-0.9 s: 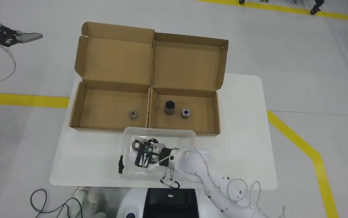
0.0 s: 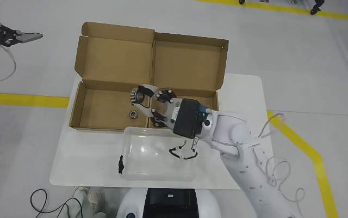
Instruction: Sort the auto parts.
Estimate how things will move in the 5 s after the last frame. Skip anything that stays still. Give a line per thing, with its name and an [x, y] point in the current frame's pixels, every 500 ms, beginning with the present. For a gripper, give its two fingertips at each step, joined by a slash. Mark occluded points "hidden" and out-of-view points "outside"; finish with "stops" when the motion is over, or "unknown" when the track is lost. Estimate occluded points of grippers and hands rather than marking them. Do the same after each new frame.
metal roller bearing: [137, 96] [133, 88] [130, 114] hidden hidden hidden hidden [133, 110] stops
robot's right gripper: [134, 104]/[135, 100] [130, 96]/[131, 91] [127, 119]/[128, 116] [124, 118]/[125, 115] [127, 109]/[128, 107] [122, 118]/[133, 93] [104, 118]/[118, 86] [113, 125]/[130, 89] [146, 124]/[171, 89] [186, 117]/[222, 90] [214, 128]/[253, 108]

